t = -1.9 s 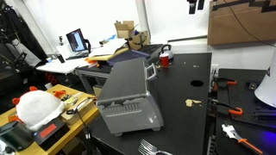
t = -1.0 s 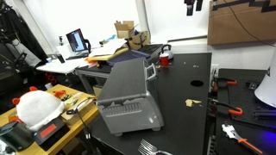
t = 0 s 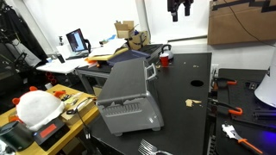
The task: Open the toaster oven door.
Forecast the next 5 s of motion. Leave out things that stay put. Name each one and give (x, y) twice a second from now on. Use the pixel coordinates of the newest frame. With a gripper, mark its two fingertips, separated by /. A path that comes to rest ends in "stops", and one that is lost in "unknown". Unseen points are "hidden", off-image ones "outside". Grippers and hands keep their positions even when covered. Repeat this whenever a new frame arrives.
gripper: (186, 16)/(175, 21) (187, 18)/(176, 24) (187, 19)/(176, 25) (187, 20)/(176, 25) (187, 20)/(176, 25) (187, 20)/(176, 25) (187, 25)/(176, 31) (186, 33)/(172, 39) (181, 42)/(166, 49) (172, 51)/(155, 57) (167, 57)/(151, 64)

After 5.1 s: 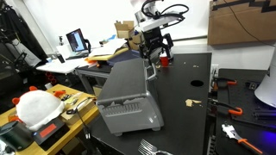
toaster oven door: (154, 88) (154, 88) (154, 88) (155, 87) (155, 87) (158, 87) (160, 87) (162, 87) (165, 88) (168, 89) (171, 91)
gripper: (168, 58)/(151, 65) (169, 60)/(152, 66) (169, 62)/(153, 68) (172, 63)/(155, 69) (175, 68)/(157, 71) (181, 66)/(163, 68) (183, 70)/(165, 69) (183, 80)/(166, 78) (187, 82)/(170, 78) (191, 82)/(175, 77) (196, 84)/(181, 80)

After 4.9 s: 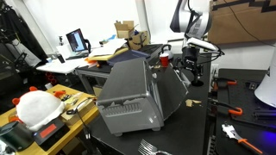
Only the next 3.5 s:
toaster oven door: (170, 90) (173, 94) (176, 98) stops
gripper: (195, 83)/(179, 79) (203, 87)/(187, 84) (205, 86)/(190, 87) (202, 78)/(188, 82) (199, 62)/(186, 69) (196, 40)/(183, 48) (188, 33)/(177, 40) (181, 30)/(174, 36)

